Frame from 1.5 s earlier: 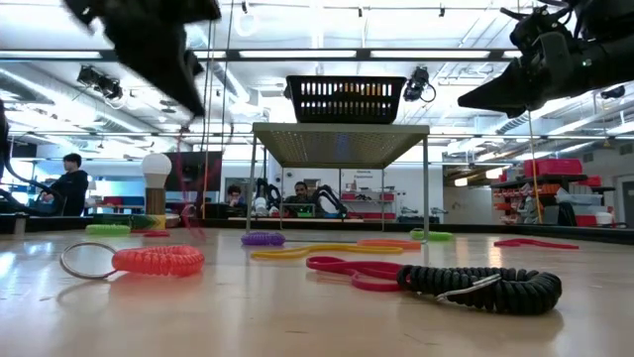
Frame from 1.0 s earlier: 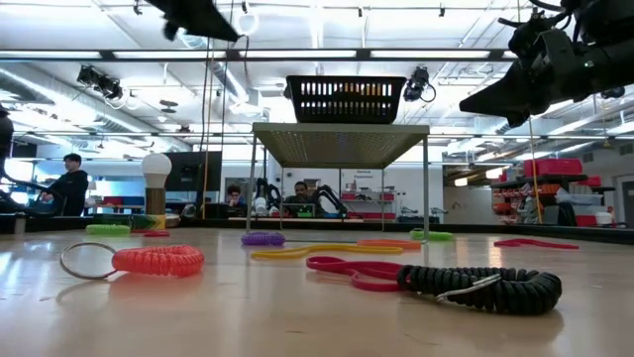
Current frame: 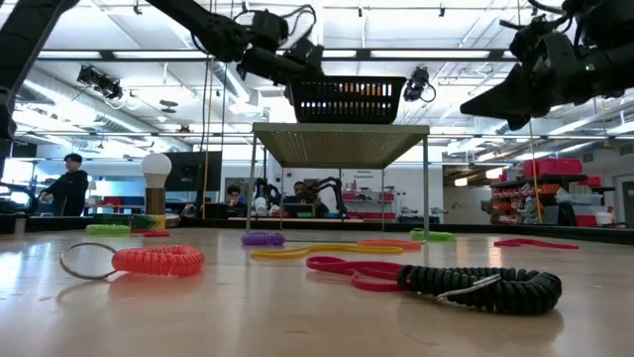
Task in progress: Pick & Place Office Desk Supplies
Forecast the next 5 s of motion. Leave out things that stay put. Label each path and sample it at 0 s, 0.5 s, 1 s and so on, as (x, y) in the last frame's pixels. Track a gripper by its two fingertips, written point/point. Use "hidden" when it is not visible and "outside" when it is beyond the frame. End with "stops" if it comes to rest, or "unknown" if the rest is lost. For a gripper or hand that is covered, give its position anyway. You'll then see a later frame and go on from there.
green coil keychain: (432, 236) (432, 236) (432, 236) (432, 236) (432, 236) (432, 236) (432, 236) (428, 236) (424, 235) (430, 159) (405, 91)
robot's left gripper: (340, 90)/(340, 90) (335, 104)/(339, 101) (301, 89)/(303, 86) (256, 99)/(257, 98) (244, 117)/(244, 116) stops
robot's right gripper: (461, 109)/(461, 109) (461, 109)/(461, 109) (455, 79)/(455, 79) (456, 95)/(456, 96) (515, 174)/(516, 174) (482, 207)/(486, 209) (461, 209)/(469, 214) (446, 229)/(450, 229) (436, 237)/(438, 237) (452, 179)/(453, 179) (415, 75)/(416, 76)

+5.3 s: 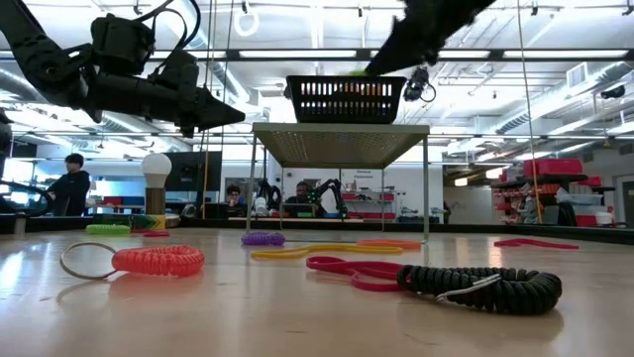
green coil keychain: (361, 74) (349, 96) hidden hidden hidden hidden hidden hidden hidden hidden hidden
robot's left gripper: (244, 117)/(244, 116) (244, 117)/(244, 116) (244, 117)/(244, 116) (244, 117)/(244, 116) (244, 113)/(245, 111) (251, 84)/(251, 82) (266, 19)/(266, 18) outside (205, 37)/(203, 34) (23, 180)/outside outside
robot's right gripper: (369, 73)/(370, 74) (357, 80)/(361, 84) (399, 44)/(399, 49) (436, 85)/(435, 87) (447, 86)/(446, 88) (444, 89)/(443, 91) stops

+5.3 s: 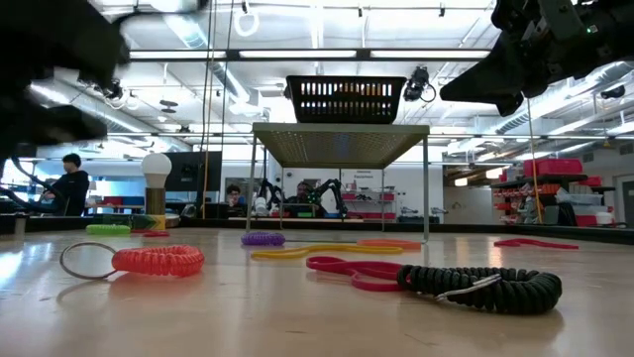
red rubber band: hidden (217, 51) (286, 60) hidden hidden hidden hidden hidden hidden hidden hidden
robot's left gripper: outside (215, 45)/(215, 45) (285, 56)/(285, 56) (325, 119)/(326, 119) (307, 107)/(312, 103) (266, 78)/(267, 77) (233, 77)/(233, 76) (220, 93)/(219, 92) stops
robot's right gripper: (443, 92)/(442, 94) (443, 92)/(442, 94) (443, 92)/(442, 94) (443, 92)/(442, 94) (443, 92)/(442, 94) (443, 92)/(442, 94) (443, 92)/(442, 94) (437, 76)/(436, 79) (432, 64)/(432, 65) (442, 36)/(442, 37) outside/(441, 0)

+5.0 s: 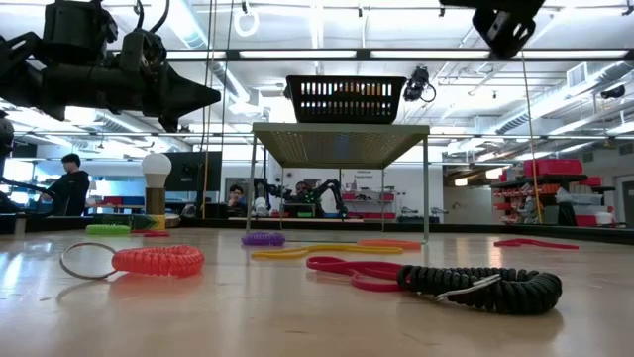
robot's right gripper: outside/(441, 0) (429, 9)/(423, 32) (429, 36)/(417, 70) (433, 42)/(413, 77) (424, 186)/(416, 192) (329, 213)/(337, 213) (304, 204)/(313, 204) (324, 196)/(331, 196) (306, 178)/(313, 179) (338, 176)/(342, 179) (454, 182)/(428, 186)

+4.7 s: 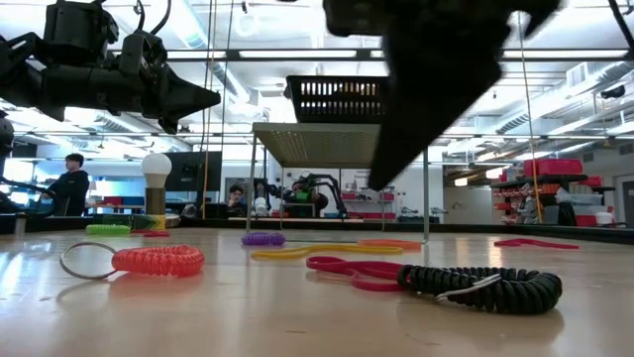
black coil keychain: (480, 289) (480, 289) (480, 289) (480, 289) (483, 283) (494, 255) (505, 228) (444, 29) hidden (361, 95) (366, 80)
robot's right gripper: (383, 181)/(379, 184) (488, 182)/(450, 186) (512, 185)/(469, 195) (456, 206)/(440, 208) (522, 198)/(477, 211) (521, 272)/(500, 269) (522, 255)/(510, 255) outside (367, 23)/(368, 26) (353, 104)/(355, 106) (362, 83)/(364, 84)

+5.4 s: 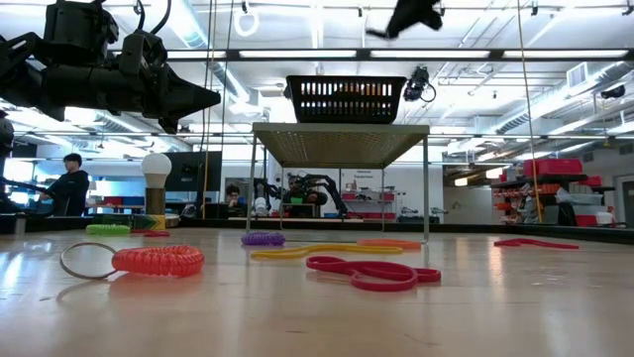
black coil keychain: (381, 35) (362, 78) (363, 105) hidden hidden hidden hidden hidden hidden hidden hidden
robot's right gripper: (387, 34)/(389, 37) (366, 61)/(368, 64) (363, 94)/(368, 99) (354, 53)/(359, 64) (356, 56)/(356, 57) (436, 161)/(438, 173) (462, 181)/(451, 191) (459, 182)/(453, 193) (475, 232)/(475, 236) (386, 204)/(393, 217) (403, 258)/(401, 254)

